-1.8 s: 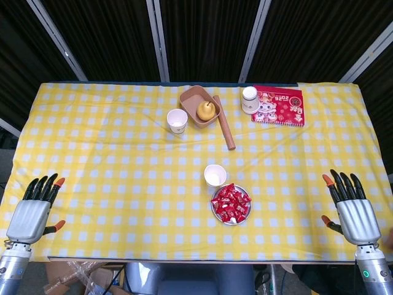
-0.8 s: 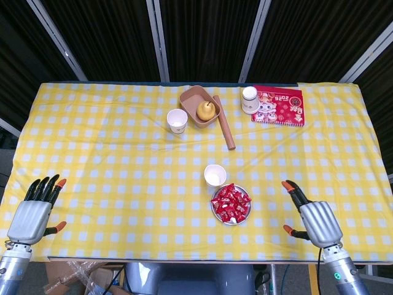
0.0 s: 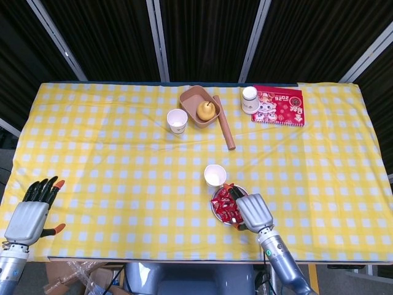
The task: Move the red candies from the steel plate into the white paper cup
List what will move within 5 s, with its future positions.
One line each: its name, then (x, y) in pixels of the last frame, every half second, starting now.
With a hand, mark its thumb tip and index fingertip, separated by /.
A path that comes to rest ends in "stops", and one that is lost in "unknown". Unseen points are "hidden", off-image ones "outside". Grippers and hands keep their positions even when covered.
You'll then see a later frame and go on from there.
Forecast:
red wrapped candy: (225, 194) (225, 194) (225, 195) (223, 199) (223, 197) (220, 195) (218, 192) (220, 179) (212, 173) (209, 171) (208, 171)
red wrapped candy: (231, 204) (231, 204) (231, 204) (232, 206) (232, 206) (231, 204) (230, 200) (233, 186) (225, 178) (220, 176) (219, 176)
right robot hand: (233, 220)/(223, 184) (233, 222)/(228, 188) (232, 221)/(228, 189) (231, 219)/(228, 195) (230, 212)/(229, 202) (228, 208)/(229, 199) (225, 203)/(228, 194) (229, 189)/(228, 179) (222, 182)/(221, 174) (217, 180)/(216, 172) (215, 179)/(214, 171)

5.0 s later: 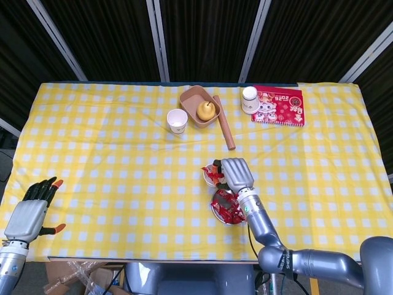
right robot hand: (215, 179)/(214, 171) (217, 179)/(216, 171) (217, 177)/(214, 165) (212, 178)/(208, 160) (216, 180)/(210, 159) (233, 196)/(226, 173) (241, 213)/(235, 190) (238, 219)/(234, 197) (232, 220)/(227, 199) (232, 219)/(227, 202) (231, 215)/(229, 205)

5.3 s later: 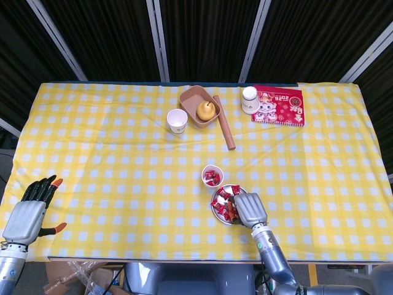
red wrapped candy: (233, 209) (229, 196) (217, 180) (211, 176) stops
red wrapped candy: hidden hidden hidden hidden hidden hidden (234, 200) (234, 200) (235, 201) (237, 204) (237, 207)
right robot hand: (231, 212)/(230, 207) (226, 201)/(225, 193) (214, 185)/(212, 177) (206, 180)/(204, 171) (212, 184)/(206, 168) (227, 202)/(221, 181) (238, 213)/(234, 191) (239, 220)/(237, 198) (238, 221)/(237, 200) (240, 218)/(240, 202) (240, 214)/(240, 206)

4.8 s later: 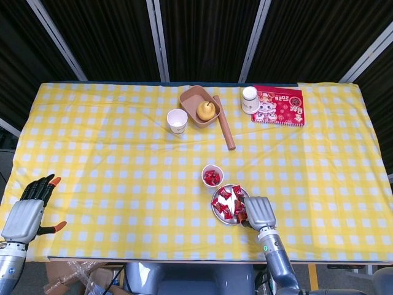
red wrapped candy: (240, 211) (240, 210) (238, 209) (234, 201) (223, 179) (217, 173) (214, 179) stops
right robot hand: (240, 215)/(241, 205) (239, 213)/(239, 207) (236, 213)/(235, 207) (233, 204)/(231, 199) (221, 182)/(219, 176) (216, 177)/(214, 171) (217, 176)/(213, 163) (235, 201)/(232, 183) (247, 211)/(246, 195) (246, 217)/(246, 199) (244, 218)/(244, 201)

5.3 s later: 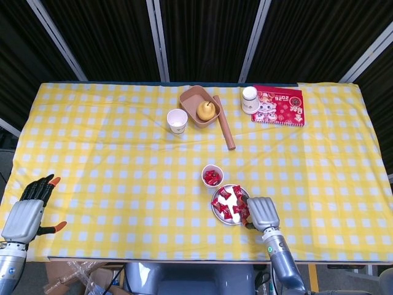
red wrapped candy: (244, 213) (244, 210) (233, 189) (218, 179) (212, 173) stops
red wrapped candy: (238, 210) (238, 211) (238, 211) (238, 211) hidden (238, 211) (238, 211) (238, 211) (237, 210) (237, 203) (229, 186)
right robot hand: (243, 219)/(243, 202) (242, 214)/(241, 206) (230, 194)/(228, 185) (216, 184)/(214, 175) (212, 180)/(208, 167) (221, 193)/(216, 174) (234, 212)/(230, 191) (237, 218)/(234, 199) (237, 216)/(235, 204) (236, 207)/(234, 200) (228, 191)/(226, 183)

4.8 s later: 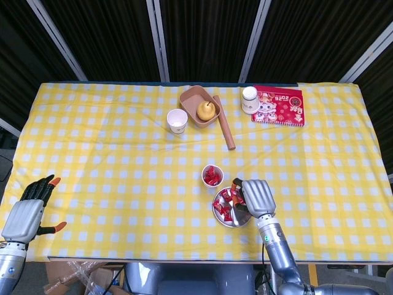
red wrapped candy: (236, 192) (219, 178) (212, 178) stops
right robot hand: (235, 197)/(233, 189) (218, 182)/(216, 174) (213, 179)/(211, 168) (222, 191)/(217, 175) (236, 208)/(233, 189) (240, 210)/(238, 189) (241, 212)/(240, 190) (243, 211)/(242, 192) (235, 209)/(234, 189) (236, 208)/(235, 191) (239, 207)/(237, 196)

